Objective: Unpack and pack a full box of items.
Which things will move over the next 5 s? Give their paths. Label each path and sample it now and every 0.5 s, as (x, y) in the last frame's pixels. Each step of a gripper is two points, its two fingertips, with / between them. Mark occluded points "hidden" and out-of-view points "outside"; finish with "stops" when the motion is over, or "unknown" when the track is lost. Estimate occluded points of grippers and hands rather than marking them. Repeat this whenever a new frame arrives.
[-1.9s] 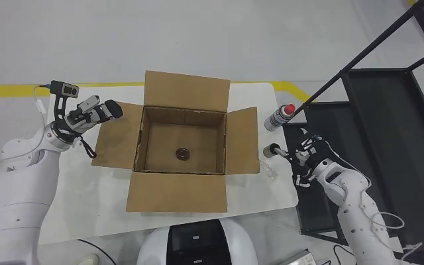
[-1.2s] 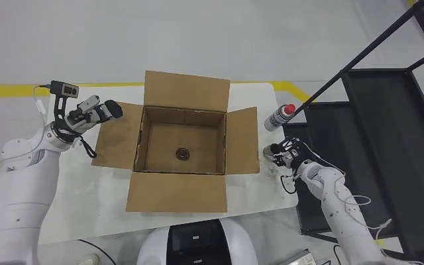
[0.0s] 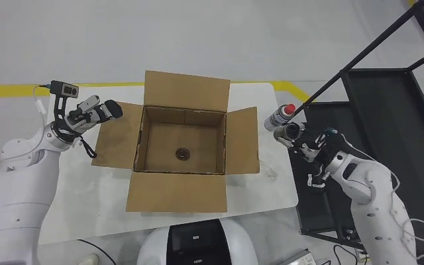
short metal cylinder: (287, 132) (242, 132) (218, 130) (194, 127) (178, 128) (178, 134) (180, 136) stops
robot's right gripper: (278, 137)/(288, 126) (235, 139)/(242, 124) (233, 140)/(240, 125) (186, 140)/(190, 124) (172, 138)/(175, 123) (170, 140)/(174, 128) (172, 146)/(178, 124) (158, 160)/(161, 122) (202, 144)/(216, 100) (258, 115)/(288, 90) (258, 109)/(290, 85)

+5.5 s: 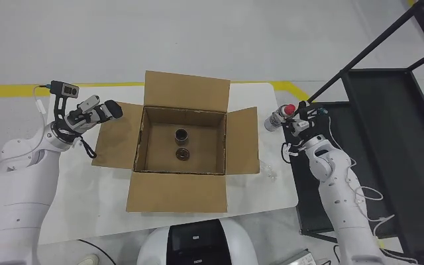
spray can with red cap: (279, 117) (279, 117) (279, 115) (283, 96) (258, 104) (220, 129) (212, 131) (196, 138) (201, 141) (202, 143) (196, 143)
robot's right gripper: (271, 114)/(302, 103) (269, 117)/(299, 108) (267, 115)/(291, 108) (275, 92)/(291, 86) (259, 96)/(269, 83) (208, 131)/(219, 117) (207, 130)/(218, 116) (183, 132)/(197, 125) (195, 137)/(210, 132) (189, 140)/(209, 133) (177, 137)/(201, 126)

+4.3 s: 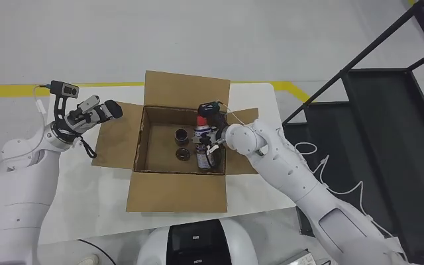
robot's left gripper: (122, 105)/(95, 98) (122, 105)/(95, 98) (112, 102)/(97, 94) (90, 110)/(84, 95) (114, 114)/(111, 102) (130, 108)/(123, 108) (152, 112)/(154, 113) (152, 112)/(151, 114) (123, 102)/(104, 101) (112, 99)/(95, 97) (116, 102)/(102, 102)
robot's right gripper: (193, 140)/(208, 135) (181, 139)/(208, 129) (188, 132)/(198, 120) (258, 96)/(257, 102) (250, 121)/(253, 133) (218, 138)/(222, 143) (198, 144)/(214, 146) (195, 145)/(209, 146) (234, 164)/(244, 172) (224, 187)/(232, 198) (230, 160)/(218, 171)

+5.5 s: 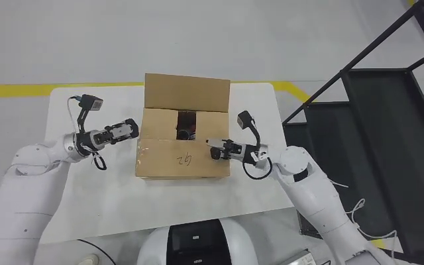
clear tape strip: (254, 160) (254, 160) (254, 160) (254, 160) (254, 160) (254, 160) (254, 160) (254, 160) (253, 159) (250, 153) (248, 144)
robot's left gripper: (140, 126)/(130, 129) (151, 146)/(150, 147) (154, 148)/(154, 150) (151, 144)/(152, 144) (149, 143)/(143, 147) (146, 129)/(135, 127) (146, 135)/(143, 126) (145, 137)/(144, 128) (145, 137)/(144, 128) (145, 137)/(144, 128) (148, 137)/(147, 127)
robot's right gripper: (208, 141)/(212, 151) (219, 110)/(222, 115) (221, 88)/(235, 93) (218, 89)/(224, 90) (216, 124)/(220, 115) (213, 133)/(225, 124) (215, 127)/(226, 120) (229, 134)/(232, 143) (229, 147)/(233, 162) (228, 132)/(226, 148) (238, 125)/(231, 140)

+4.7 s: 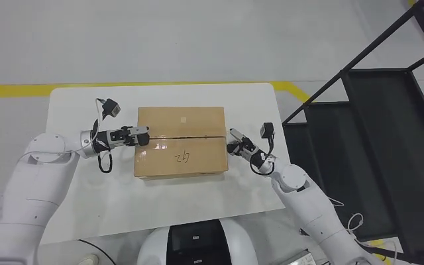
clear tape strip: (248, 150) (247, 140) (244, 134) (239, 133) (238, 130) (232, 127) (226, 123) (221, 120) (214, 123) (204, 130) (196, 136)
robot's right gripper: (231, 129)/(228, 145) (239, 122)/(231, 137) (235, 126)/(227, 129) (213, 133)/(214, 134) (199, 142)/(208, 139) (197, 131)/(210, 132) (209, 118)/(218, 125) (213, 111)/(218, 118) (211, 125)/(211, 126) (191, 131)/(191, 131) (184, 135)/(184, 135)

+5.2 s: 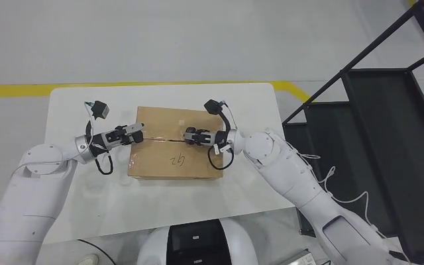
cardboard box: (177, 144) (176, 144) (176, 144) (176, 144) (188, 146) stops
clear tape strip: (193, 138) (187, 140) (185, 141) (185, 141) (198, 144) stops
robot's left gripper: (141, 134)/(142, 125) (141, 133)/(141, 125) (123, 126)/(118, 117) (133, 130)/(134, 118) (147, 130)/(146, 118) (130, 125)/(123, 112) (122, 126)/(112, 114) (123, 126)/(113, 114) (119, 128)/(109, 118) stops
robot's right gripper: (183, 135)/(183, 135) (171, 140)/(185, 137) (159, 145)/(180, 137) (162, 148)/(181, 138) (181, 148)/(196, 140) (181, 145)/(197, 138) (169, 148)/(187, 138) (169, 146)/(188, 136) (150, 157)/(171, 143) (141, 153)/(162, 140) (140, 147)/(164, 137)

